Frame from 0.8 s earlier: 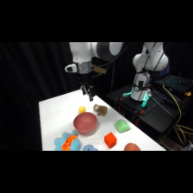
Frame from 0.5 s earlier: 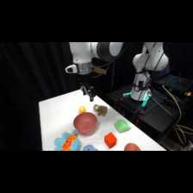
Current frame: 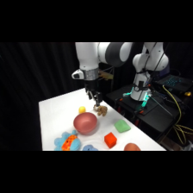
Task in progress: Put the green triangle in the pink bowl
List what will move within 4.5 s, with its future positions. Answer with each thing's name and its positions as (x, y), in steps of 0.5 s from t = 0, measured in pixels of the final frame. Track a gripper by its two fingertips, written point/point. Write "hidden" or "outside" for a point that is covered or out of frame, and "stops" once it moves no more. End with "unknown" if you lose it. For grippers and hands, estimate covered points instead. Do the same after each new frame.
green triangle: (122, 126) (122, 126) (122, 126) (122, 127) (122, 126) (122, 124) (122, 121) (113, 116) (99, 112) (88, 112)
robot gripper: (90, 99)/(98, 106) (103, 105)/(112, 113) (112, 111)/(122, 120) (116, 119)/(126, 128) (120, 126)/(130, 134) (121, 126)/(128, 131) (121, 126)/(125, 129) (111, 122)/(114, 124) (96, 118)/(99, 121) (83, 118)/(85, 121)

